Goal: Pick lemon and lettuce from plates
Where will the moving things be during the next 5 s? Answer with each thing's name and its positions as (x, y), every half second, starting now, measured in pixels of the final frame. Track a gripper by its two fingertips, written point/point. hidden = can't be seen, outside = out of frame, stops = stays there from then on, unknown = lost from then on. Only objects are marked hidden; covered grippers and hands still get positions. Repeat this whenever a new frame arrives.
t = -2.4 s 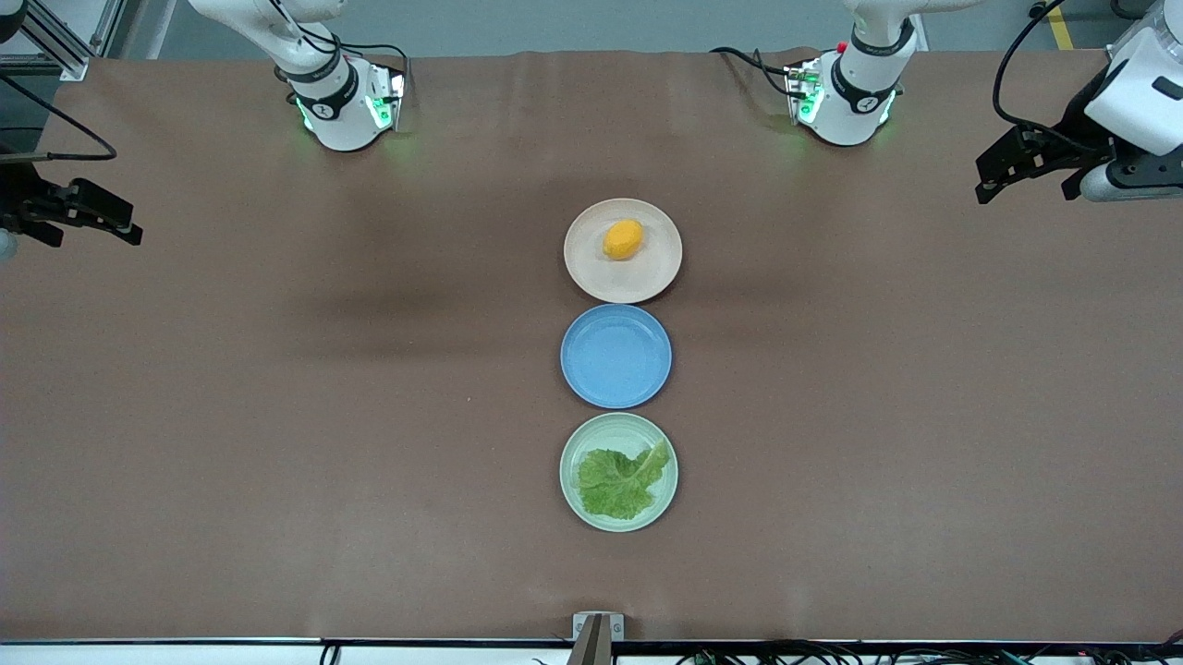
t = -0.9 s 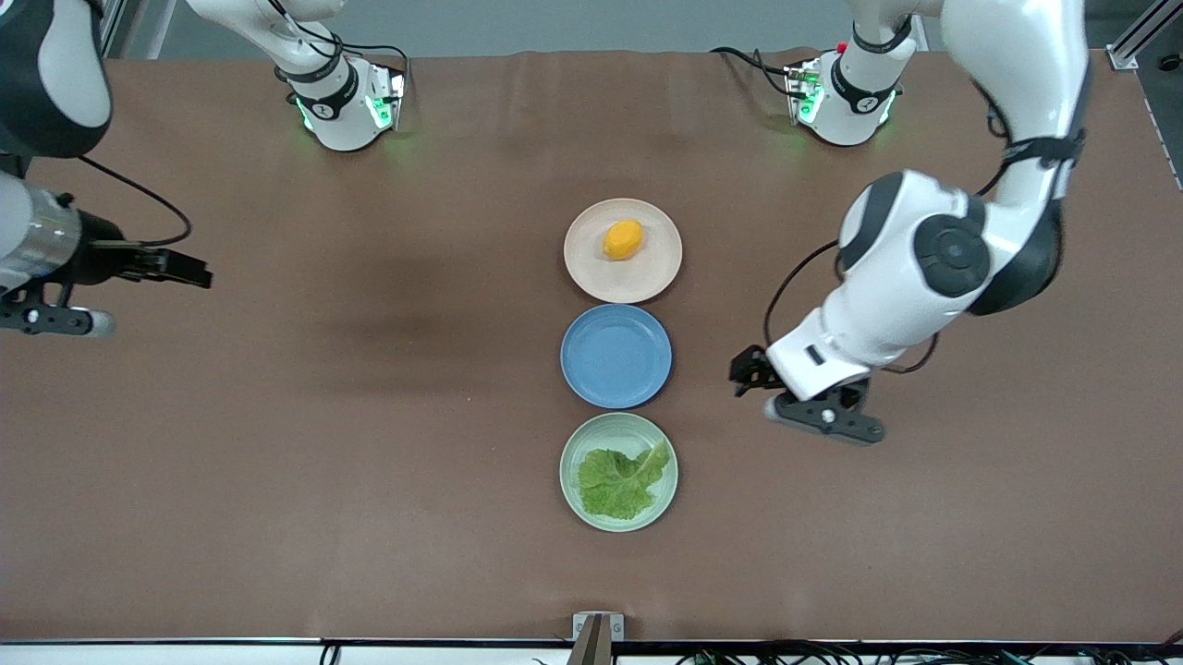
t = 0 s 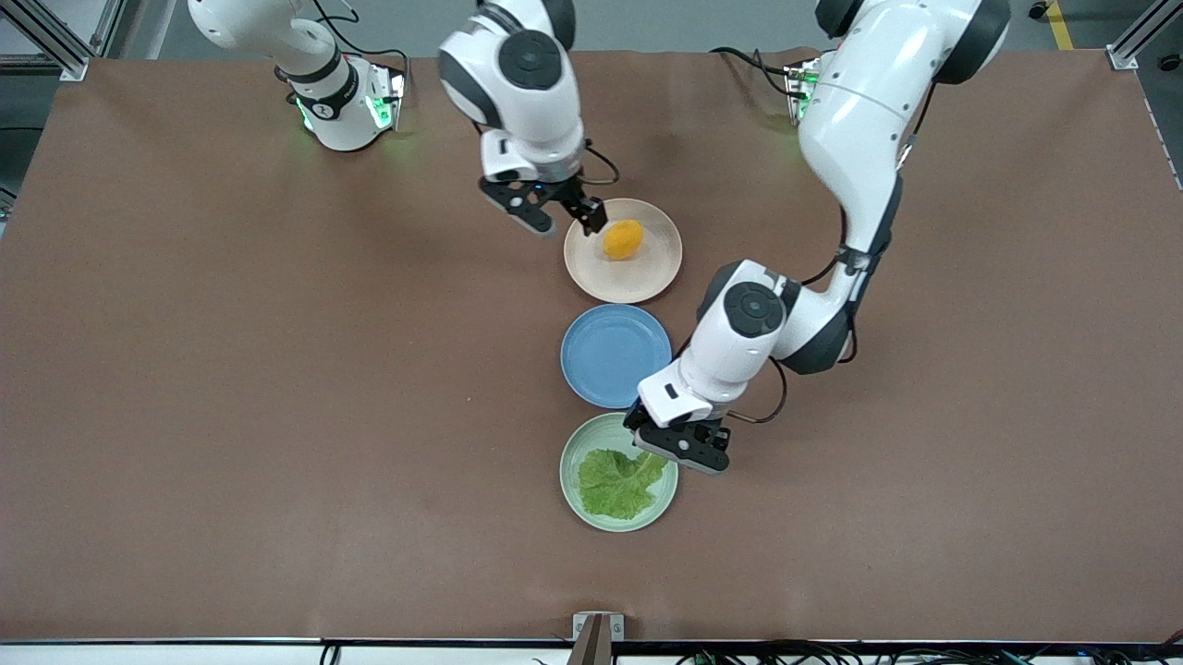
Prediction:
yellow lemon: (623, 238) (623, 238) (623, 238) (620, 244) (529, 309) (408, 364) (336, 394) (322, 411) (325, 415) stops
green lettuce leaf: (621, 480) (621, 480) (621, 480) (616, 482) (613, 484) (622, 485) (692, 481) (778, 441) (819, 416) (859, 390) (884, 373)
robot's left gripper: (636, 442)/(687, 463) (620, 454)/(659, 471) (616, 459)/(653, 477) (619, 461)/(647, 476) (630, 469)/(635, 471) (632, 476)/(635, 477) (714, 462)/(716, 462) (796, 416)/(799, 416) (858, 386)/(861, 386) (907, 359)/(910, 360) (907, 351)/(910, 351)
robot's right gripper: (543, 202)/(585, 230) (588, 222)/(621, 252) (604, 231)/(633, 259) (609, 242)/(629, 260) (526, 298)/(554, 314) (386, 370)/(417, 380) (322, 398)/(353, 403) (311, 416)/(341, 419) (307, 424)/(344, 429) (281, 426)/(332, 431) (172, 391)/(231, 392)

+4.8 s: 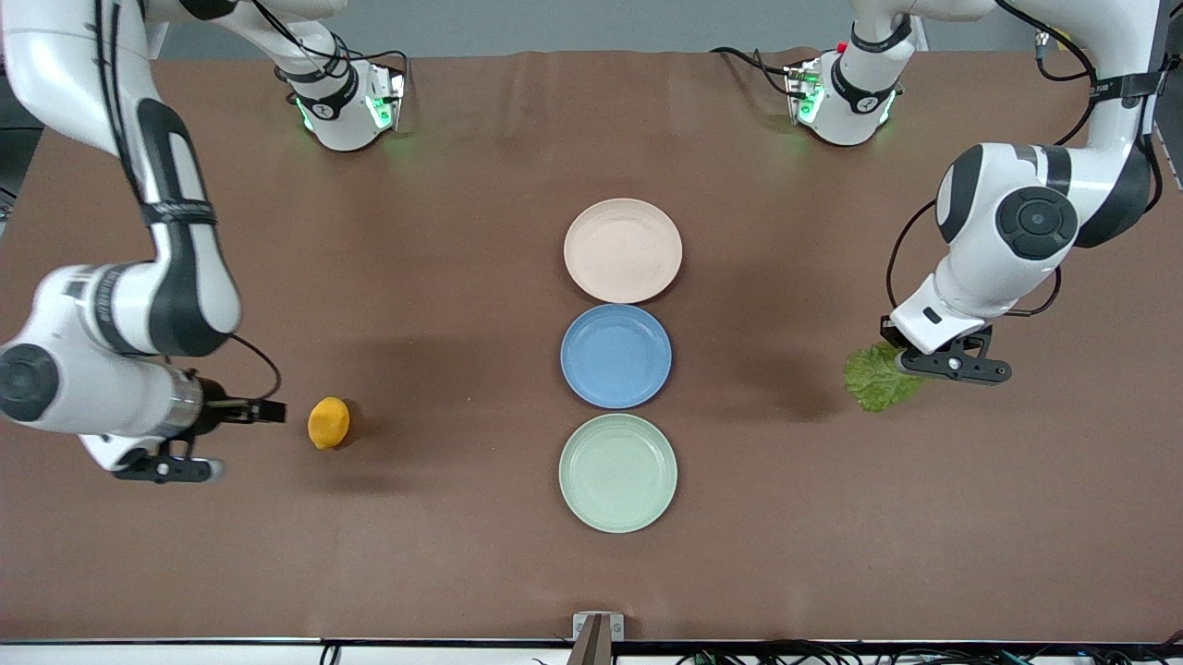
green lettuce leaf: (884, 375) (883, 370) (858, 379) (847, 382) stops
robot's left gripper: (907, 355)/(910, 355) (903, 349)/(905, 350) (875, 363)/(877, 364) (855, 364)/(879, 368) (861, 368)/(917, 377) (900, 353)/(966, 361) (957, 322)/(1037, 327) (975, 301)/(1058, 305) (1006, 276)/(1091, 277) (1019, 262)/(1106, 262) (1023, 245)/(1106, 247)
robot's right gripper: (225, 415)/(281, 416) (120, 352)/(184, 355) (93, 349)/(159, 352) (94, 331)/(161, 332) (103, 296)/(170, 296) (81, 272)/(152, 272) (68, 250)/(141, 249) stops

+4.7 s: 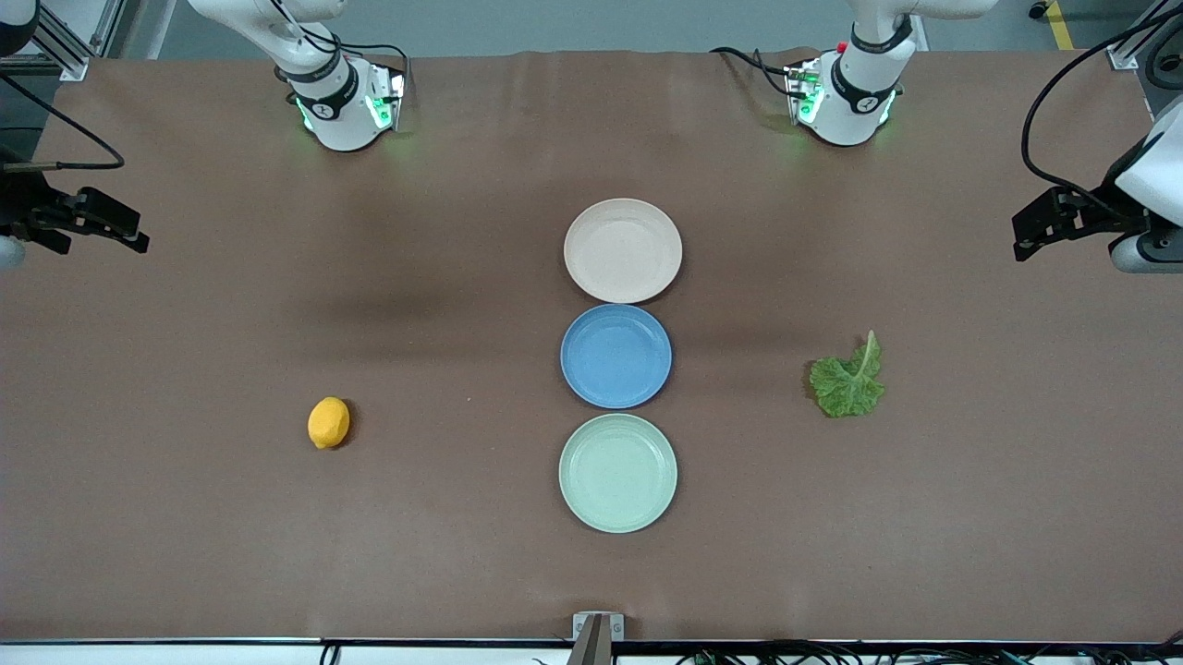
robot's left gripper: (1020, 255)/(1107, 256) (1019, 240)/(1097, 243) (1002, 229)/(1080, 234) (995, 222)/(1072, 228) (972, 220)/(1050, 227) (976, 218)/(1054, 223) (976, 222)/(1054, 227) (979, 225)/(1056, 230) (978, 226)/(1056, 231) (973, 236)/(1050, 241) (977, 240)/(1056, 244)

